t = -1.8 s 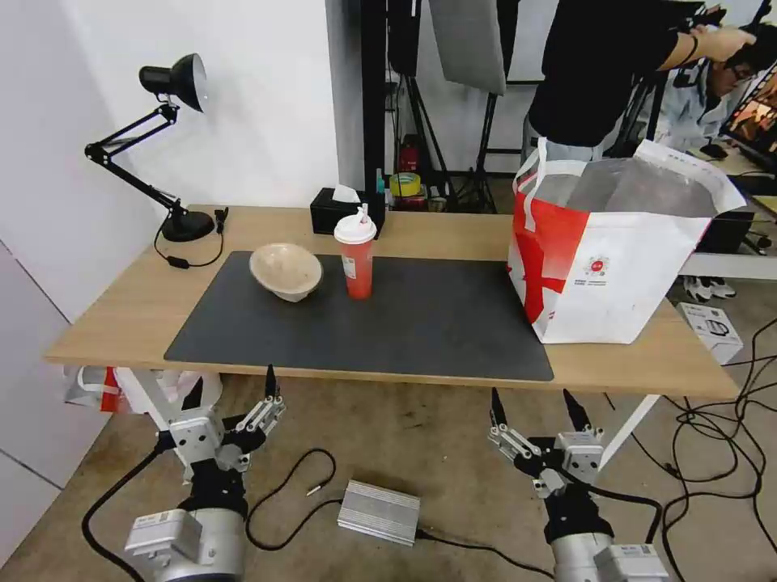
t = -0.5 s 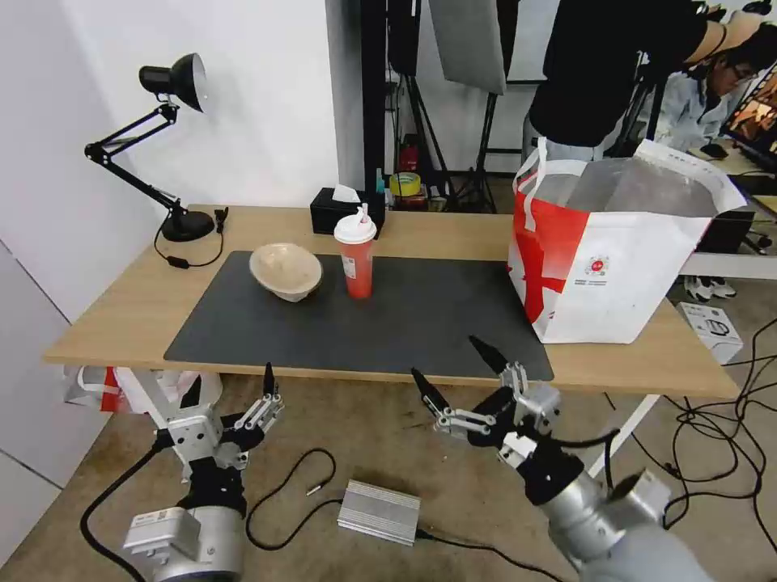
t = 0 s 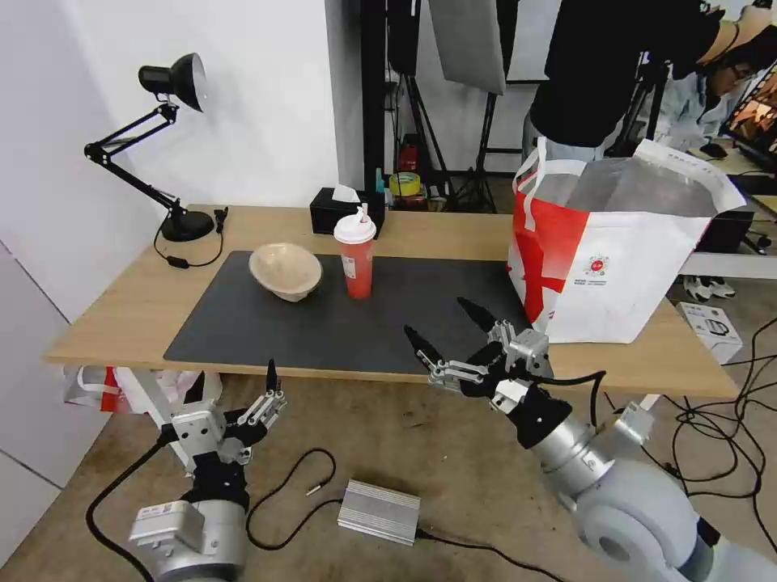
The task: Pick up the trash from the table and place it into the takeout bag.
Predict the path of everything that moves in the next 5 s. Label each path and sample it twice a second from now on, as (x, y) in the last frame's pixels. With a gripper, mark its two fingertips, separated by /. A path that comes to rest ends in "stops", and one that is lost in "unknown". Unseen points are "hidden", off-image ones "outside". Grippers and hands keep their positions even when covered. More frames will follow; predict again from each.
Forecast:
robot's right gripper: (460, 300)/(409, 328) (458, 273)/(409, 300) (434, 251)/(389, 275) (408, 239)/(364, 262) (392, 235)/(348, 254) (393, 238)/(349, 255) (397, 231)/(353, 248) (403, 221)/(360, 235) (409, 221)/(366, 234) (409, 230)/(368, 244) (402, 236)/(362, 250)

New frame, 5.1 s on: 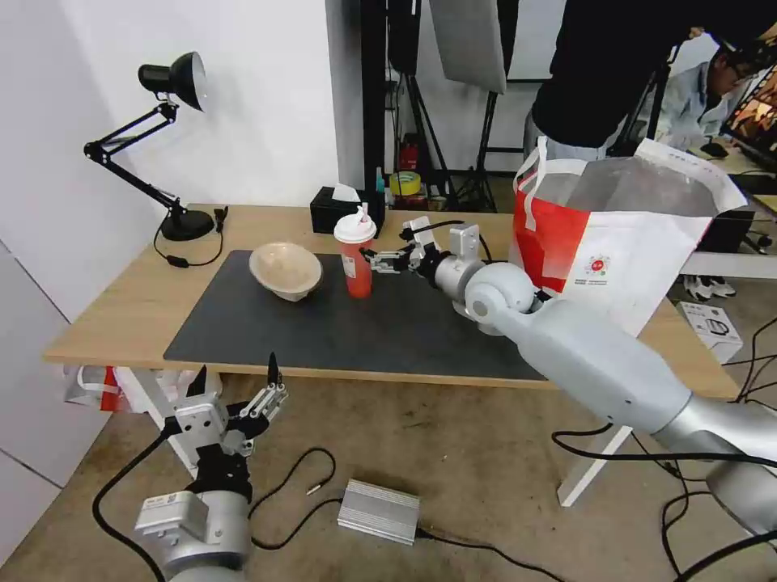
red drink cup with white lid: (357, 253) (357, 253) (357, 253) (357, 253) (357, 253) (357, 253) (357, 253) (357, 253) (358, 253) (364, 251) (370, 224)
robot's right gripper: (400, 236)/(360, 250) (397, 234)/(359, 249) (398, 234)/(361, 249) (393, 238)/(356, 253) (392, 240)/(356, 254) (387, 241)/(351, 256) (381, 239)/(346, 254) (378, 241)/(343, 255) (371, 246)/(344, 257) (365, 250)/(356, 254) (367, 225)/(365, 225)

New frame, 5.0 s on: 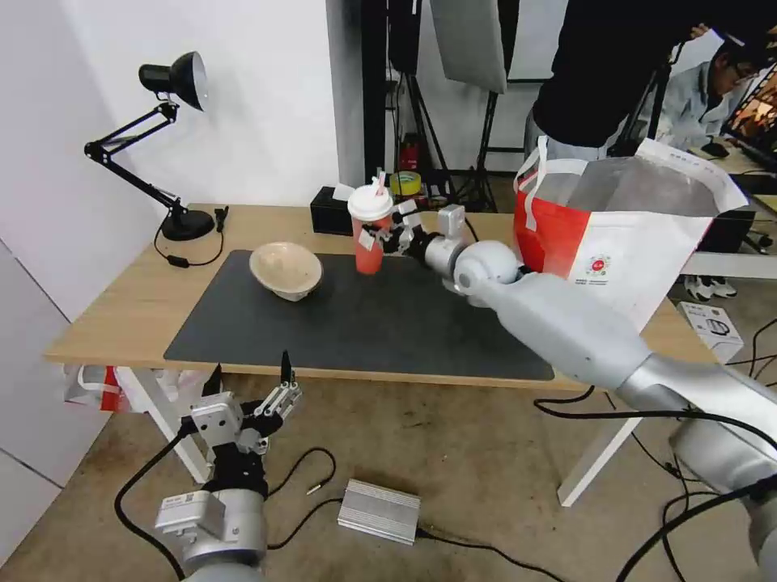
red drink cup with white lid: (370, 224) (380, 200) (424, 169) (477, 146) (524, 130) (567, 121) (613, 114) (647, 113) (654, 126) (651, 145) (629, 170)
robot's left gripper: (218, 371)/(286, 355) (217, 372)/(286, 356) (211, 371)/(281, 355) (220, 373)/(290, 358) (223, 372)/(294, 357) (231, 372)/(301, 359) (239, 372)/(309, 360) (245, 373)/(314, 361) stops
robot's right gripper: (367, 225)/(365, 225) (376, 203)/(375, 204) (412, 171)/(411, 172) (466, 150)/(464, 150) (514, 131)/(513, 132) (555, 124)/(553, 125) (603, 118)/(601, 118) (635, 116)/(633, 116) (644, 130)/(642, 130) (642, 147)/(635, 148) (654, 147)/(618, 154)

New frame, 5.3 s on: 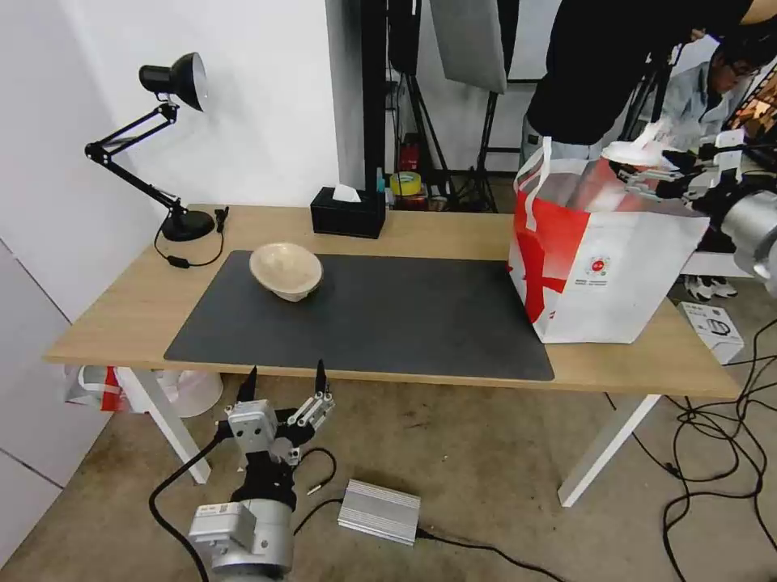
red drink cup with white lid: (617, 184) (605, 196) (606, 195) (613, 200) (616, 219) (619, 219) (623, 219) (611, 209) hidden hidden hidden
robot's right gripper: (664, 152)/(612, 162) (664, 157)/(610, 172) (669, 156)/(614, 175) (681, 159)/(624, 182) (680, 180)/(626, 210) (682, 183)/(628, 214) (694, 187)/(636, 210) (678, 194)/(622, 197) (666, 190)/(611, 186) (668, 179)/(608, 180) (654, 156)/(594, 168)

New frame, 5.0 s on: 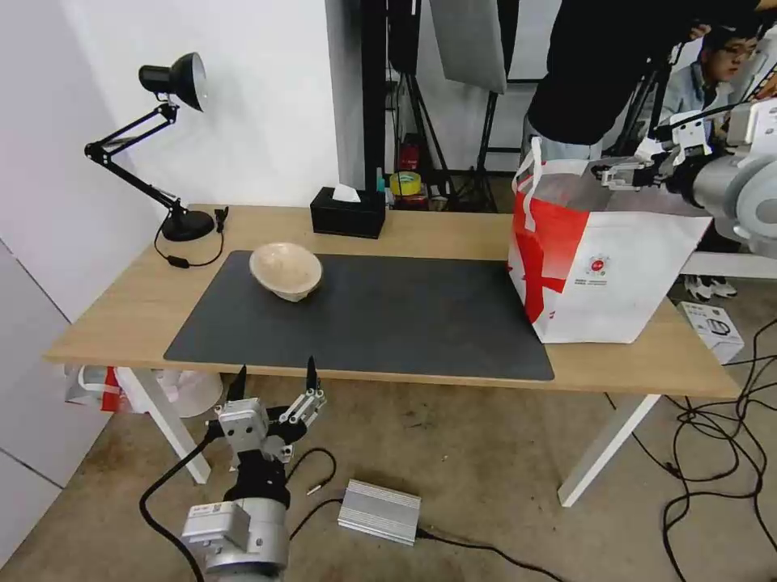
robot's left gripper: (243, 372)/(312, 360) (242, 372)/(311, 360) (237, 369)/(306, 355) (223, 372)/(294, 355) (211, 375)/(282, 355) (211, 375)/(282, 356) (217, 372)/(289, 357) (210, 369)/(284, 355) stops
robot's right gripper: (654, 156)/(594, 168) (651, 144)/(588, 157) (675, 122)/(597, 136) (640, 149)/(562, 162) (604, 193)/(533, 197) (607, 241)/(536, 244) (598, 307)/(526, 309) (586, 345)/(514, 346) (586, 369)/(514, 368) (591, 382)/(519, 378) (591, 398)/(519, 392)

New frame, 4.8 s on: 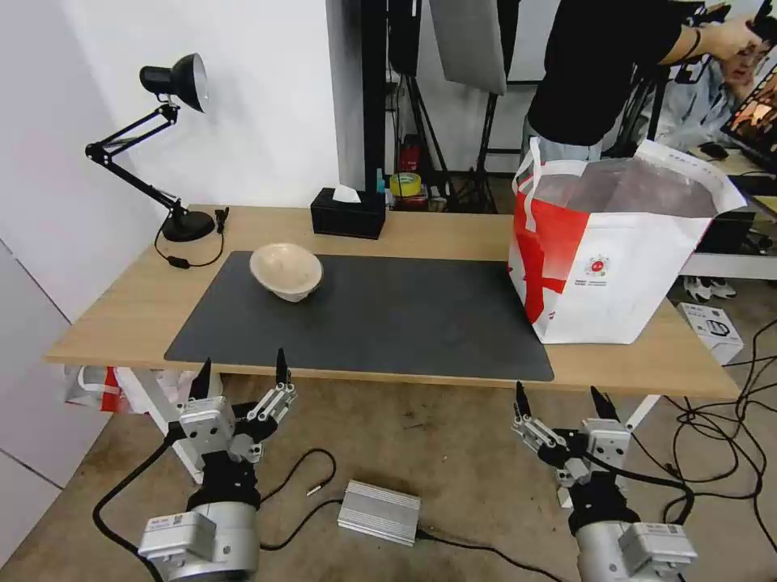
robot's left gripper: (207, 366)/(282, 353) (208, 367)/(282, 353) (207, 366)/(282, 352) (206, 365)/(281, 351) (201, 364)/(276, 348) (200, 371)/(259, 341) (192, 347)/(244, 314) (186, 320)/(227, 282) (215, 309)/(244, 266) (226, 300)/(252, 256) (211, 310)/(241, 267)

